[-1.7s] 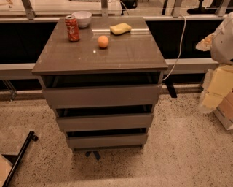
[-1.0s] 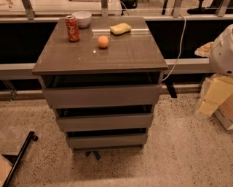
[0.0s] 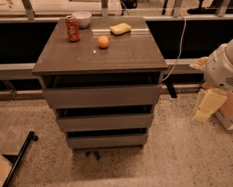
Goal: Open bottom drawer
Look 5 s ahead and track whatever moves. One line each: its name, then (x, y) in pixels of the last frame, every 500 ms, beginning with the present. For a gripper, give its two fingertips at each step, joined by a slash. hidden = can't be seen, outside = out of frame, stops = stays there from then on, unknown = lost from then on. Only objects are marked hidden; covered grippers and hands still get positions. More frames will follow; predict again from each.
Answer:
robot gripper with yellow fingers: (190, 65)/(196, 122) (173, 84)/(178, 136) (164, 94)/(168, 143) (159, 100)/(161, 146) (155, 107)/(155, 149) (150, 113)/(152, 151) (146, 118)/(147, 154) (143, 121)/(142, 156) (142, 123)/(139, 158) (140, 126)/(136, 160) (138, 129)/(133, 161)

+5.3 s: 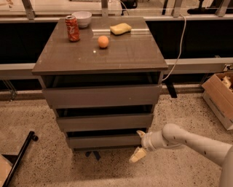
grey-brown drawer: (107, 138) (107, 138) (107, 138) (107, 138) (107, 138) (107, 138) (107, 138) (107, 138) (107, 139) (107, 141) (107, 143)
robot gripper with yellow fingers: (137, 131)/(131, 162) (135, 135)/(130, 162) (137, 134)/(131, 160) (137, 134)/(128, 159) (135, 132)/(125, 157) (132, 131)/(123, 154) (130, 129)/(121, 151) (129, 129)/(119, 149) (126, 133)/(120, 145) (123, 137)/(121, 143) (122, 141)/(121, 146)

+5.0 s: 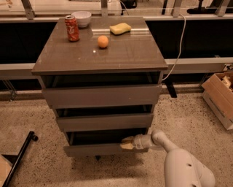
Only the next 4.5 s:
grey-brown drawer: (107, 143) (107, 143) (107, 144) (107, 144) (107, 146) (107, 148) (107, 150) (107, 152) stops
robot gripper with yellow fingers: (122, 141)/(121, 146) (122, 142)/(121, 147) (122, 142)/(121, 148) (127, 139)/(120, 154) (129, 140)/(121, 157) (128, 145)/(122, 159) (128, 153)/(125, 160) (128, 157)/(125, 164) (131, 159)/(125, 168) (134, 159)/(125, 173)

